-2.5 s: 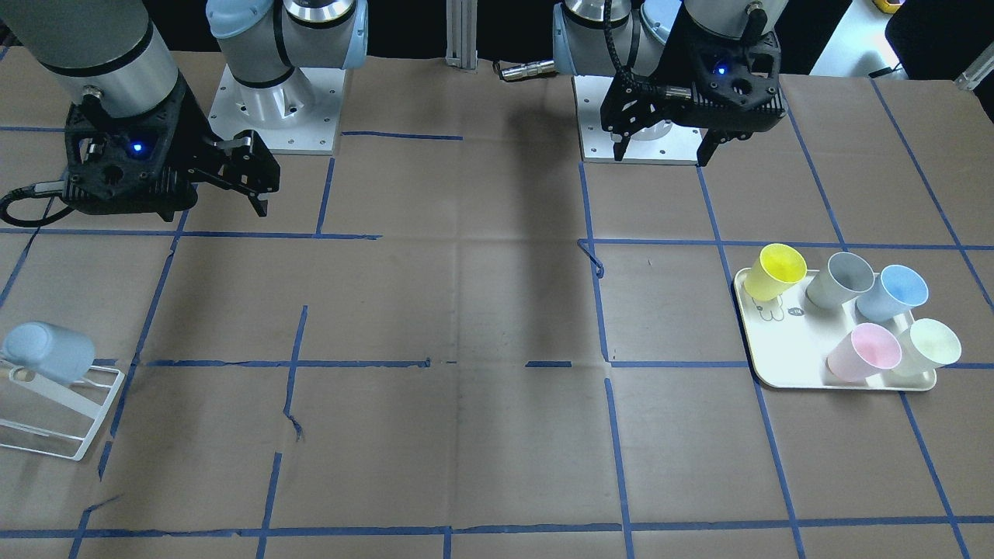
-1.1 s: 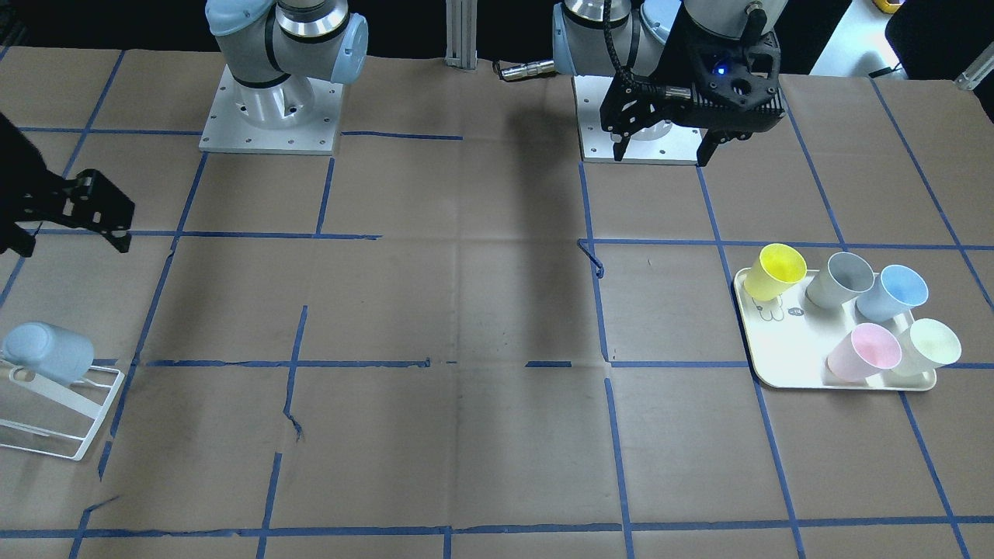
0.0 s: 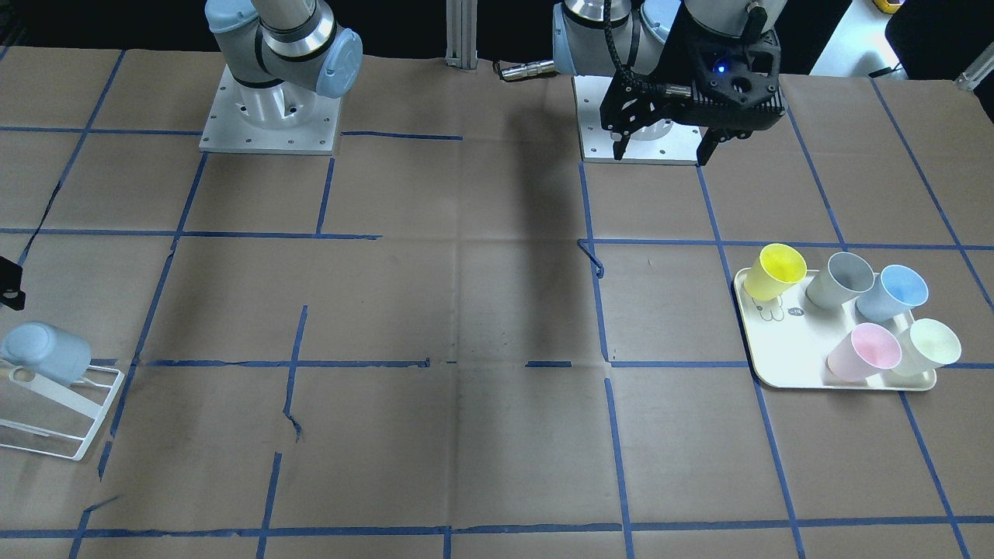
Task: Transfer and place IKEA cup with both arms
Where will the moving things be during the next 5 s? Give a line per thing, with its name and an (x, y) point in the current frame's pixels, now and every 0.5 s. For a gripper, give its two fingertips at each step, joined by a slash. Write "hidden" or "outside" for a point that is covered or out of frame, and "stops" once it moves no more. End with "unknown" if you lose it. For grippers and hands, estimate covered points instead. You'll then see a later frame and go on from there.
light blue cup: (48, 351) (49, 352) (50, 353) (50, 348) (44, 317) (38, 286) (82, 254) (218, 220) (354, 186) (431, 175) (501, 168)
robot's left gripper: (695, 161)/(620, 156) (695, 162)/(619, 157) (696, 161)/(620, 157) (696, 161)/(620, 156) (696, 161)/(620, 156) (708, 165)/(636, 157) (741, 158)/(682, 136) (731, 149)/(694, 108) (702, 153)/(693, 95) (653, 167)/(659, 106) (592, 182)/(599, 121)
robot's right gripper: (21, 301)/outside (67, 328)/outside (85, 335)/(11, 344) (72, 345)/(16, 352) (47, 348)/outside (13, 309)/outside (82, 219)/(36, 234) (214, 155)/(200, 184) (346, 168)/(348, 196) (469, 170)/(469, 198) (503, 156)/(501, 186)

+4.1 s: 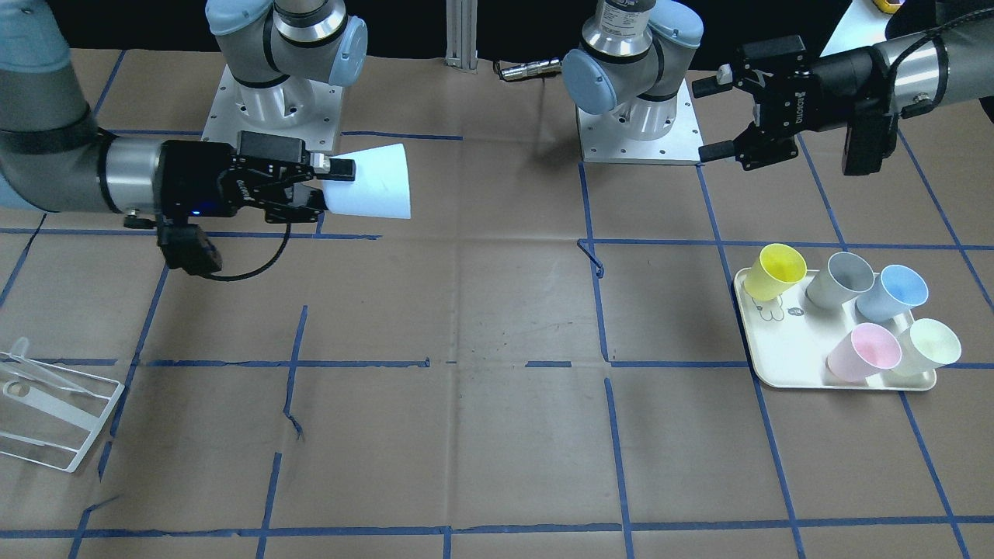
light blue cup: (370, 182) (439, 174) (509, 167) (517, 165) (516, 163) (516, 161) (521, 155) (526, 149) (621, 205) (722, 265) (778, 303)
robot's left gripper: (697, 154)/(690, 96) (646, 170)/(653, 108) (586, 182)/(593, 120) (562, 172)/(567, 113) (529, 146)/(528, 123) (520, 134)/(520, 131) (521, 132)/(521, 129) (532, 122)/(532, 120) (599, 173)/(597, 172) (700, 247)/(698, 247) (782, 305)/(780, 305)
robot's right gripper: (361, 170)/(363, 197) (476, 169)/(476, 197) (504, 155)/(502, 185) (505, 154)/(503, 184) (505, 155)/(503, 185) (499, 155)/(497, 190) (489, 152)/(488, 193) (400, 167)/(403, 206) (282, 236)/(256, 266) (160, 312)/(89, 340) (71, 364)/outside

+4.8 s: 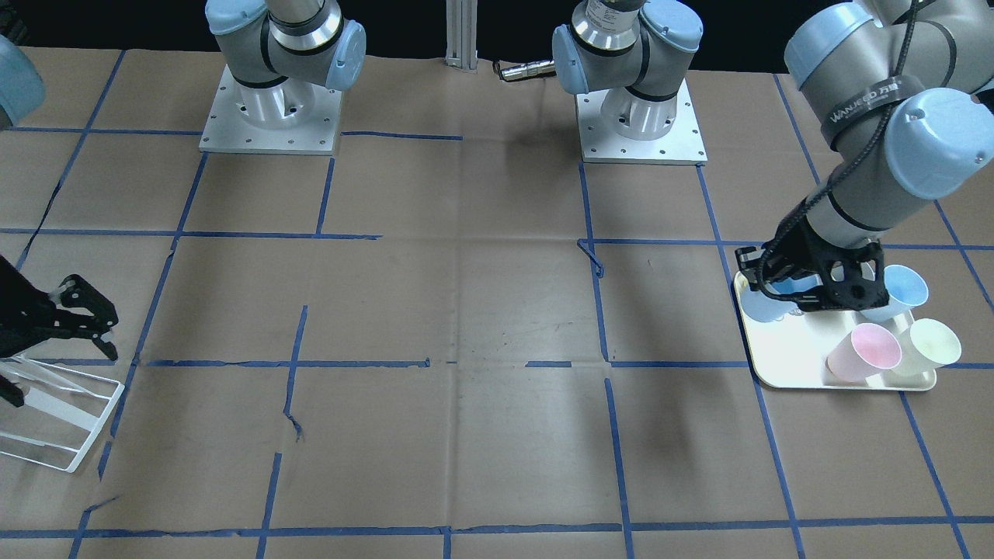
light blue cup: (775, 297) (782, 309) (789, 322) (795, 332) stops
robot's left gripper: (751, 283)/(748, 283) (797, 319)/(794, 319) (788, 328)/(786, 328) (781, 331)/(778, 332) (790, 331)/(768, 333) (813, 313)/(756, 318) (767, 258)/(701, 258) (713, 190)/(639, 191) (700, 173)/(623, 171) stops
robot's right gripper: (112, 350)/(27, 390) (51, 339)/outside (101, 234)/(11, 235) (224, 177)/(142, 164) (256, 185)/(176, 170) (249, 191)/(170, 175) (256, 192)/(178, 177) (256, 203)/(177, 188) (254, 213)/(176, 199) stops

